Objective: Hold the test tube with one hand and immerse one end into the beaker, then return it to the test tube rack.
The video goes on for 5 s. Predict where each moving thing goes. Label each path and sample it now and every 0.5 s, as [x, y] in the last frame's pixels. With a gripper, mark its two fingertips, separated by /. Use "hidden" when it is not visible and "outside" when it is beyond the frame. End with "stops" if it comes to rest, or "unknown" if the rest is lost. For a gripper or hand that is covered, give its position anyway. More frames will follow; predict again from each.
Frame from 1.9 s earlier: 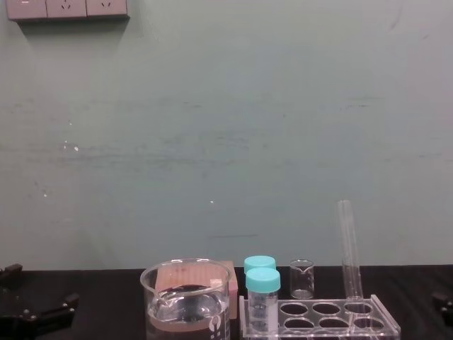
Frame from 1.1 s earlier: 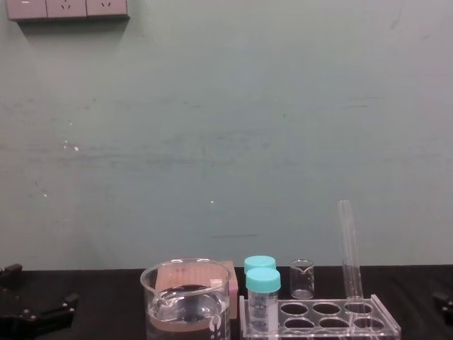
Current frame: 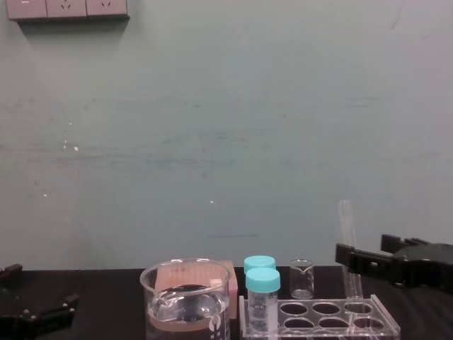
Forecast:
glass test tube: [352, 279] [352, 279] [352, 279] [352, 279] [352, 279] [355, 278] [345, 272] [352, 267] [355, 250] [362, 195] [382, 165]
right gripper: [340, 254]/[385, 243] [320, 239]/[363, 228] [323, 241]/[359, 231] [327, 242]/[355, 234] [330, 244]/[350, 237] [334, 242]/[348, 238] [325, 235]/[339, 230] [330, 229]/[345, 225] [335, 209]/[350, 205] [345, 157]/[360, 152] [365, 128]/[381, 124]

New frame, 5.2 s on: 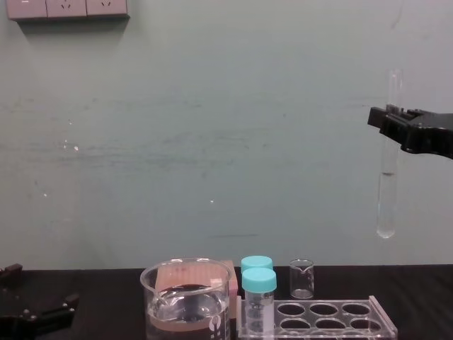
glass test tube: [390, 154] [388, 158] [389, 162] [383, 161] [333, 140] [236, 142] [195, 185] [194, 222] [193, 235] [189, 237] [185, 236]
right gripper: [373, 117]/[389, 113] [372, 120]/[388, 116] [371, 125]/[388, 120] [366, 123]/[382, 119] [317, 102]/[333, 98] [220, 101]/[235, 97] [175, 144]/[191, 138] [172, 182]/[186, 176] [172, 195]/[186, 189] [168, 197]/[182, 191] [165, 196]/[179, 190]

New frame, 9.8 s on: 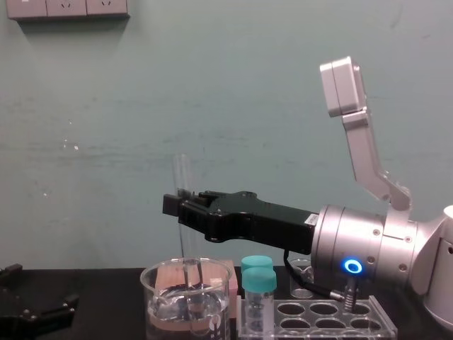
glass test tube: [189, 245] [189, 244] [189, 225] [244, 176] [299, 127] [356, 171] [366, 214] [362, 227] [358, 233] [355, 242] [355, 253]
right gripper: [168, 205]/[182, 198] [168, 203]/[182, 197] [168, 184]/[182, 178] [225, 137]/[240, 131] [283, 90]/[298, 85] [339, 132]/[354, 127] [348, 174]/[364, 170] [346, 187]/[361, 183] [342, 194]/[357, 190] [339, 204]/[354, 199] [338, 216]/[353, 211]

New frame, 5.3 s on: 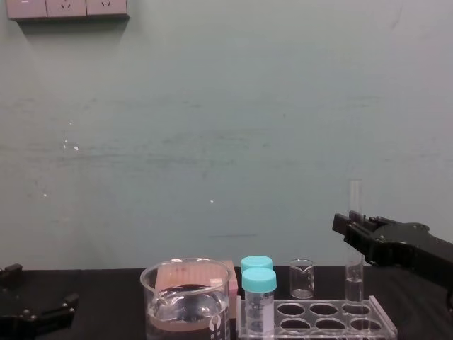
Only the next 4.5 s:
glass test tube: [355, 260] [354, 266] [354, 271] [354, 274] [354, 277] [353, 278] stops
right gripper: [338, 223]/[352, 218] [337, 230]/[351, 225] [336, 235]/[351, 230] [336, 239]/[351, 234] [351, 238]/[365, 232] [389, 229]/[399, 224] [427, 221]/[433, 215] [447, 234]/[452, 227] [443, 255]/[452, 246] [442, 255]/[452, 246]

